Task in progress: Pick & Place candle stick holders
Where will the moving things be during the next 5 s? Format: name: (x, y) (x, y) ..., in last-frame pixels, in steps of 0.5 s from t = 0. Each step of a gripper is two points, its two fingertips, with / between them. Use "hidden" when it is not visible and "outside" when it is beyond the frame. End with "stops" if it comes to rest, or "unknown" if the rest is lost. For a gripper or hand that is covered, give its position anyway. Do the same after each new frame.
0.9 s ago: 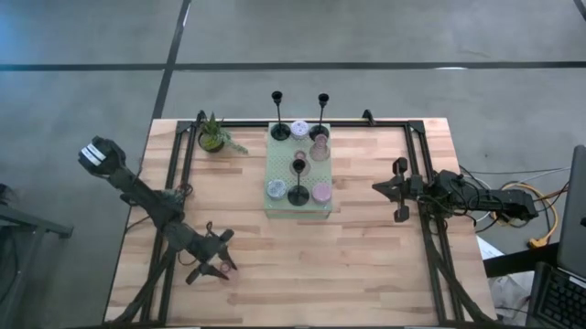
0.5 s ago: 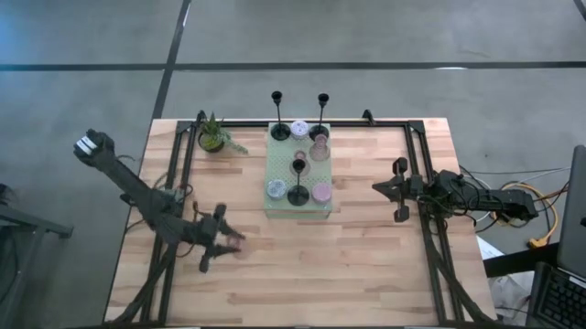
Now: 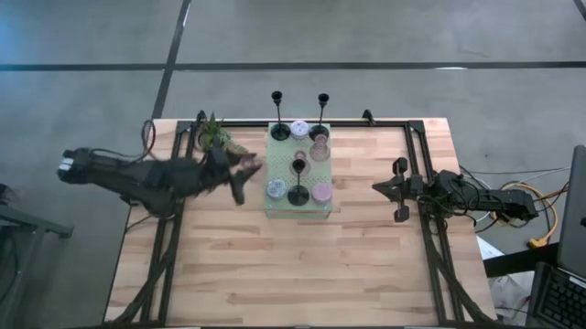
pink glass candlestick holder: (250, 167) (265, 152) (275, 144) (279, 144) stops
robot's left gripper: (254, 155)/(259, 164) (269, 132)/(276, 140) (279, 125)/(286, 132) (284, 130)/(290, 137) (283, 130)/(289, 136) (284, 131)/(290, 137) (287, 135)/(292, 141) (286, 135)/(291, 141) (285, 135)/(291, 142) (283, 130)/(292, 140) (277, 120)/(285, 132)

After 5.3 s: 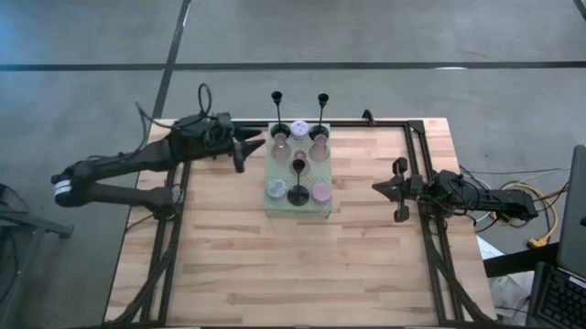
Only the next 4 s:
robot's left gripper: (262, 129)/(265, 137) (238, 142)/(240, 147) (235, 165)/(236, 165) (228, 181)/(228, 181) (232, 189)/(232, 189) stops

